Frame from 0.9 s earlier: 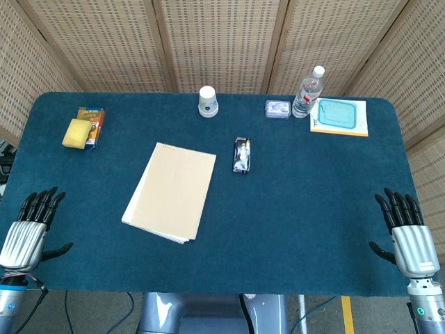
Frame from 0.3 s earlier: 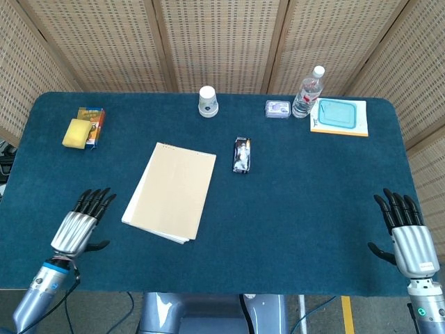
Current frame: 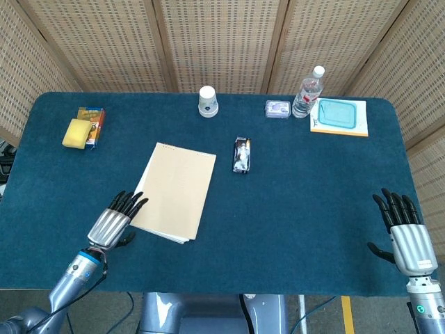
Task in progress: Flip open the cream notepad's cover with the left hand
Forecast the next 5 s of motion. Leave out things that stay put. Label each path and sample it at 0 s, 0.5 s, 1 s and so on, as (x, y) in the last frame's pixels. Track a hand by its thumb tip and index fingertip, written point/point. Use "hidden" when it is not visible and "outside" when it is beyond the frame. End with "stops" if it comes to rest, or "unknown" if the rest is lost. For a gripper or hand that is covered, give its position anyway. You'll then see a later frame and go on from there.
cream notepad: (171, 192) (171, 192) (171, 192) (172, 191) (175, 188) (179, 184) (179, 183) (180, 182) (178, 185) (172, 200) (165, 220)
left robot hand: (135, 233)/(147, 199) (141, 234)/(154, 201) (145, 232)/(158, 200) (147, 228)/(158, 197) (147, 222)/(159, 192) (149, 215)/(162, 185) (150, 212)/(165, 179) (152, 205)/(168, 168) (155, 203)/(162, 186) (144, 219)/(152, 205) (132, 241)/(141, 226)
right robot hand: (368, 244)/(373, 195) (367, 244)/(373, 194) (367, 243)/(373, 194) (367, 243)/(372, 194) (367, 244)/(372, 194) (366, 244)/(372, 194) (366, 244)/(371, 195) (365, 244)/(369, 195) (364, 244)/(369, 196) (363, 246)/(367, 197) (361, 246)/(364, 198)

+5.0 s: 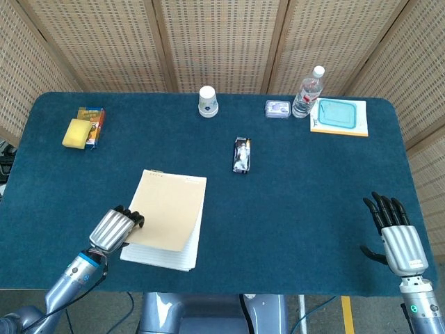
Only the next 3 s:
cream notepad: (165, 220) (157, 239) (158, 244) (159, 231) (161, 213) (166, 207) (169, 206)
left robot hand: (132, 241)/(141, 226) (122, 263)/(130, 248) (124, 230)/(130, 218) (134, 182)/(139, 172) (147, 144)/(152, 135) (156, 144)/(162, 113) (141, 164)/(144, 115)

